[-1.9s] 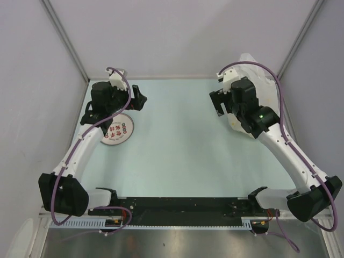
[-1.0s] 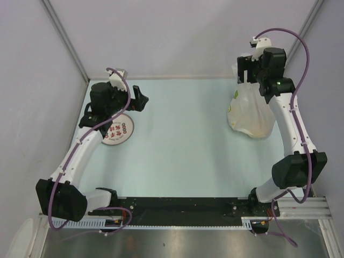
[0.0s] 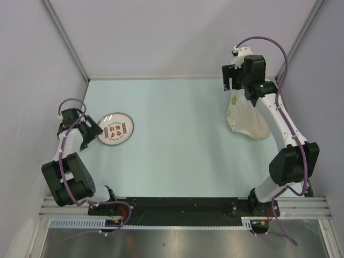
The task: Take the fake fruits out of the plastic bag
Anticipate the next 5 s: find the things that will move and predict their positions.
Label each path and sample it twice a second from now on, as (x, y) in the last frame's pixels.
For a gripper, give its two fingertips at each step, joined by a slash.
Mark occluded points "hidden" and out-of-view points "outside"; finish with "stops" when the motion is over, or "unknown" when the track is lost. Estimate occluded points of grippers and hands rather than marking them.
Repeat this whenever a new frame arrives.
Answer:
round plate with red print: (115, 128) (115, 128) (119, 127) (145, 134) (175, 162) (179, 170) stops
white plastic bag: (252, 100) (252, 100) (252, 100) (252, 100) (252, 100) (252, 100) (252, 100) (247, 99) (218, 94) (211, 98) (211, 104)
robot's left gripper: (88, 145)/(101, 134) (97, 147)/(106, 137) (106, 143)/(108, 141) (126, 140)/(126, 140) (158, 158)/(158, 158) (157, 153)/(169, 156) (156, 114)/(169, 118) (157, 104)/(170, 108) (146, 98)/(161, 102) (133, 77)/(151, 83) (174, 72)/(186, 78)
robot's right gripper: (225, 82)/(242, 77) (224, 84)/(241, 80) (225, 86)/(242, 82) (228, 86)/(245, 82) (232, 87)/(249, 83) (235, 86)/(253, 83) (241, 84)/(258, 85) (229, 86)/(244, 87) (196, 64)/(196, 64) (187, 112)/(187, 112) (215, 125)/(215, 125)

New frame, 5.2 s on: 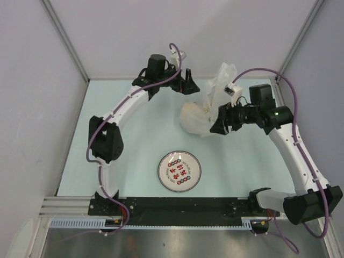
white plastic bag: (207, 105) (205, 100) (204, 99) (203, 98) (192, 83) (182, 91) (180, 112) (178, 119) (174, 113) (171, 110) (175, 89)
red fake fruit with green leaves: hidden hidden hidden hidden hidden hidden hidden (191, 123) hidden (195, 115) (191, 113)
robot's left gripper: (188, 84)/(199, 89) (178, 86)/(187, 97) (193, 88)/(205, 102) (207, 89)/(207, 89) (163, 43)/(163, 43) (156, 49)/(156, 49) (156, 128)/(156, 128) (158, 94)/(158, 94) (156, 74)/(156, 74) (157, 77)/(157, 77) (154, 51)/(154, 51)
robot's right gripper: (211, 130)/(220, 124) (226, 77)/(243, 72) (209, 60)/(225, 57) (204, 60)/(213, 58) (215, 31)/(215, 31) (218, 47)/(218, 47) (217, 116)/(227, 112) (208, 106)/(219, 100) (209, 80)/(221, 76) (196, 109)/(208, 103) (204, 56)/(204, 56)

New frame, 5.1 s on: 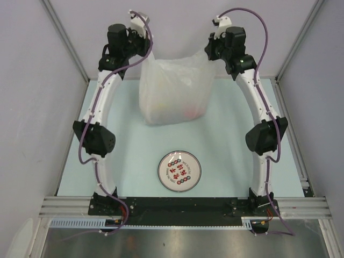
white plastic bag: (175, 87) (176, 86) (178, 97) (178, 107) (178, 111) (178, 111) (178, 111) (178, 110) (176, 111) (174, 112) (172, 113)
red fake fruit with green leaves: (191, 112) (195, 95) hidden hidden hidden hidden hidden hidden hidden hidden hidden
robot's left gripper: (152, 42)/(152, 42) (147, 55)/(147, 55) (150, 108)/(150, 108) (151, 115)/(151, 115) (150, 114)/(150, 114) (151, 111)/(151, 111) (151, 109)/(151, 109) (151, 104)/(151, 104) (152, 103)/(152, 103) (150, 101)/(150, 101) (147, 109)/(147, 109)
robot's right gripper: (206, 49)/(206, 49) (217, 50)/(217, 50) (215, 106)/(227, 102) (187, 102)/(188, 100) (174, 116)/(174, 116) (173, 119)/(173, 119) (173, 120)/(173, 120) (176, 121)/(176, 121) (183, 104)/(183, 104) (171, 116)/(171, 116) (177, 108)/(177, 108)

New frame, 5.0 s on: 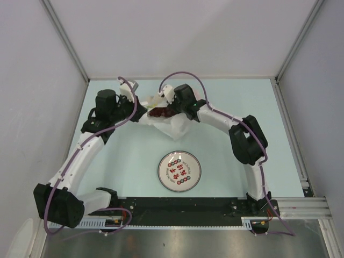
white plastic bag: (173, 113) (171, 112) (172, 112) (173, 112) (176, 108) (180, 104) (181, 99) (181, 99) (180, 101) (180, 102) (180, 104)
yellow fake banana: hidden (168, 101) (167, 101) (166, 102) (170, 101) (175, 99) (175, 98) (174, 99) stops
dark red fake grapes: (163, 112) (166, 111) (166, 111) (166, 111) (168, 110) (172, 107) (173, 106) (173, 106) (173, 107) stops
robot's left gripper: (147, 109)/(147, 109) (152, 116)/(152, 116) (154, 106)/(154, 106) (155, 107)/(155, 107) (154, 109)/(154, 109) (157, 106)/(157, 106) (159, 106)/(159, 106) (161, 103)/(161, 103) stops
robot's right gripper: (178, 108)/(178, 108) (183, 104)/(186, 101) (179, 122)/(181, 120) (177, 111)/(178, 110) (168, 117)/(170, 115) (192, 96)/(194, 95) (192, 86)/(192, 86) (187, 92)/(192, 86) (176, 100)/(179, 94) (179, 100)/(181, 94) (182, 99)/(182, 99)

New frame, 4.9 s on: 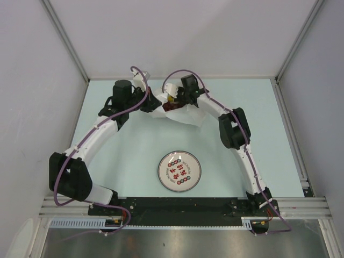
white plastic bag: (180, 103) (181, 108) (181, 109) (181, 110) (180, 111) (180, 108) stops
yellow fake banana: (173, 99) (175, 104) (178, 107) (179, 110) (178, 122) (184, 168) (175, 173) (180, 170) (180, 165) stops
dark red fake grapes: (174, 107) (179, 112) (178, 112) (178, 113) (177, 113) (174, 112) (175, 114) (175, 114) (174, 114) (172, 112) (171, 111)
red fake fruit with green leaves: hidden (189, 106) (185, 104) (186, 103) (185, 103) (185, 103) (186, 106) (186, 105) (185, 103) (184, 101) (184, 101)
robot's left gripper: (162, 103)/(162, 103) (162, 101)/(162, 101) (163, 101)/(163, 101) (162, 101)/(162, 101) (157, 103)/(157, 103) (152, 108)/(152, 108) (153, 115)/(153, 115) (153, 115)/(153, 115) (152, 114)/(152, 114) (151, 112)/(151, 112) (149, 113)/(149, 113)
robot's right gripper: (182, 98)/(182, 98) (186, 99)/(186, 99) (183, 98)/(183, 98) (186, 89)/(186, 89) (186, 102)/(186, 102) (179, 148)/(179, 148) (167, 163)/(167, 163) (169, 155)/(171, 155) (170, 165)/(173, 154) (175, 171)/(178, 158) (174, 172)/(176, 167)

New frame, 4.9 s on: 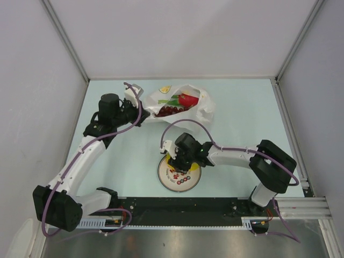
white plastic bag: (181, 106) (179, 108) (179, 109) (179, 109) (176, 107) (175, 108) (176, 112) stops
yellow fake banana: (180, 165) (176, 172) (173, 178) stops
dark red fake grapes: (172, 111) (169, 110) (168, 110) (168, 110) (166, 109) (166, 109) (166, 112) (170, 115) (168, 115) (165, 115) (166, 117)
red fake fruit with green leaves: (184, 101) (183, 101) (183, 101) (183, 101) (181, 101) (179, 101) hidden (180, 107) (179, 106) (177, 106) (178, 109)
robot's left gripper: (150, 113)/(150, 113) (147, 112)/(147, 112) (146, 112)/(146, 112) (147, 112)/(147, 112) (146, 109)/(146, 109) (148, 111)/(148, 111) (148, 117)/(148, 117) (149, 121)/(149, 121) (148, 114)/(148, 114) stops
robot's right gripper: (176, 171)/(178, 165) (167, 173)/(171, 170) (162, 174)/(167, 172) (162, 177)/(175, 171) (181, 123)/(185, 120) (178, 110)/(182, 109) (169, 127)/(173, 122) (171, 106)/(173, 104) (170, 121)/(171, 118) (168, 96)/(171, 88) (173, 110)/(172, 101)

